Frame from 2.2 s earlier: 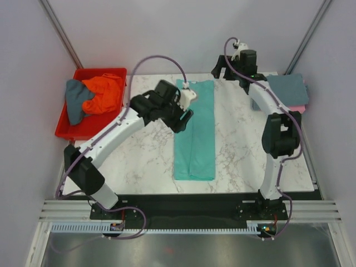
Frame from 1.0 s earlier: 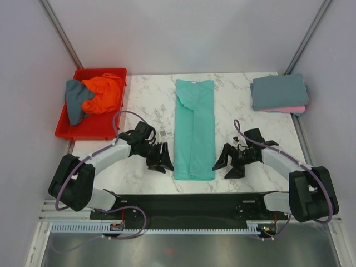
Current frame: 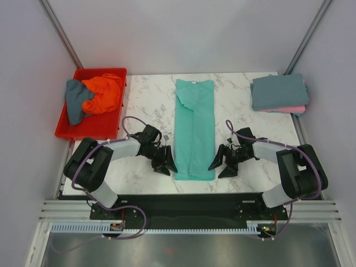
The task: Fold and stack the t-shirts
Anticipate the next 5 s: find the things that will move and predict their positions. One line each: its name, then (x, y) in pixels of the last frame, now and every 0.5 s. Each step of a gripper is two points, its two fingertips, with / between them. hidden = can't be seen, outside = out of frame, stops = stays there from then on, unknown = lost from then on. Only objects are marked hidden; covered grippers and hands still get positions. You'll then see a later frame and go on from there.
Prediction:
teal t-shirt: (195, 130) (195, 130) (195, 130) (196, 120) (197, 110) (196, 106) stops
robot's left gripper: (170, 174)/(177, 171) (175, 175)/(178, 173) (178, 174)/(178, 174) (183, 146)/(183, 146) (181, 122)/(181, 122) (181, 106)/(181, 106) (176, 102)/(183, 100) (171, 129)/(178, 125) (176, 135)/(183, 130) (179, 134)/(185, 130) (181, 132)/(184, 130)
robot's right gripper: (208, 169)/(218, 177) (208, 172)/(213, 176) (210, 172)/(210, 172) (212, 141)/(212, 141) (215, 115)/(215, 115) (211, 103)/(211, 103) (209, 97)/(215, 99) (216, 122)/(222, 126) (214, 125)/(219, 130) (209, 127)/(214, 131) (210, 127)/(214, 131)

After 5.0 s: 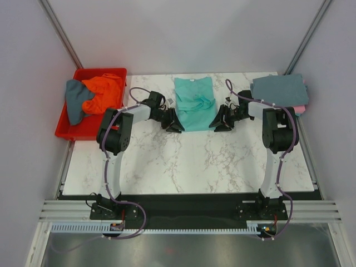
teal t-shirt: (196, 105) (196, 105) (196, 104) (196, 106) (195, 107) (194, 102) (193, 99) (194, 93) stops
robot's left gripper: (181, 132)/(184, 130) (183, 131)/(183, 131) (184, 118)/(184, 118) (183, 119)/(183, 119) (182, 122)/(182, 122) (180, 95)/(180, 95) (177, 89)/(177, 89) (167, 74)/(180, 75) (169, 92)/(181, 90) (170, 100)/(181, 97) (173, 97)/(182, 94)
robot's right gripper: (210, 127)/(214, 131) (214, 128)/(214, 128) (218, 118)/(218, 118) (218, 117)/(218, 117) (211, 112)/(211, 112) (206, 92)/(206, 92) (203, 87)/(203, 87) (204, 77)/(211, 79) (205, 84)/(211, 87) (199, 92)/(203, 96) (197, 96)/(202, 99)

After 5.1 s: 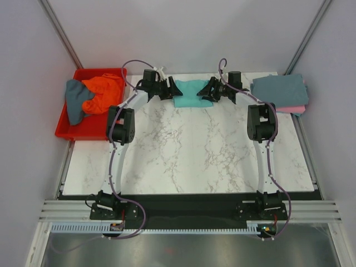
teal t-shirt: (194, 93) (195, 97) (193, 114) (192, 116) (195, 118) (202, 113) (210, 107) (220, 100) (235, 95) (250, 90) (256, 90)
robot's left gripper: (175, 97)/(183, 95) (183, 101)/(184, 101) (179, 116)/(179, 116) (178, 117)/(179, 117) (183, 120)/(183, 120) (184, 121)/(184, 121) (175, 113)/(186, 111) (169, 110)/(180, 108) (170, 111)/(181, 109) (173, 112)/(184, 110) (176, 113)/(187, 112)
robot's right gripper: (197, 96)/(202, 99) (198, 99)/(204, 103) (210, 103)/(215, 109) (211, 111)/(216, 117) (210, 112)/(214, 118) (206, 118)/(207, 119) (212, 103)/(212, 103) (229, 95)/(229, 95) (241, 82)/(241, 82) (256, 83)/(256, 83) (262, 84)/(262, 84)

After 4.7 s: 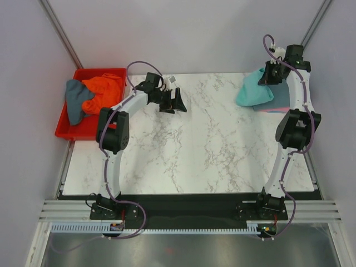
teal t-shirt: (254, 90) (259, 89) (267, 86) (270, 86) (273, 86) (275, 85) (277, 84) (279, 83) (280, 82) stops
robot's left gripper: (175, 112)/(186, 111) (177, 113)/(188, 112) (179, 114)/(190, 113) (182, 116)/(193, 117) (183, 118)/(195, 120) (185, 119)/(196, 122) (187, 121)/(199, 124) (189, 123)/(202, 128) stops
robot's right gripper: (259, 84)/(259, 84) (268, 84)/(268, 84) (279, 78)/(279, 78) (284, 86)/(284, 86) (289, 86)/(289, 86) (292, 85)/(292, 85) (294, 82)/(294, 82) (293, 83)/(293, 83) (296, 80)/(296, 80) (293, 76)/(309, 74) (270, 61)/(283, 56)

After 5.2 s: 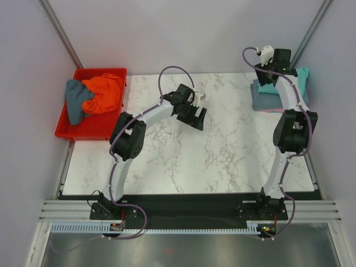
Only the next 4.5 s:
robot's left gripper: (190, 124)/(202, 129) (189, 123)/(201, 128) (189, 123)/(201, 129) (189, 124)/(201, 129) (189, 124)/(201, 129) (189, 124)/(201, 129) (189, 124)/(201, 129) (189, 124)/(201, 129) (185, 109)/(198, 116) (151, 59)/(170, 64)
robot's right gripper: (261, 81)/(271, 76) (263, 84)/(272, 79) (257, 86)/(267, 81) (261, 88)/(261, 88) (263, 89)/(263, 89) (264, 92)/(264, 92) (265, 92)/(265, 92) (257, 97)/(270, 90) (250, 71)/(268, 70) (203, 66)/(222, 63)

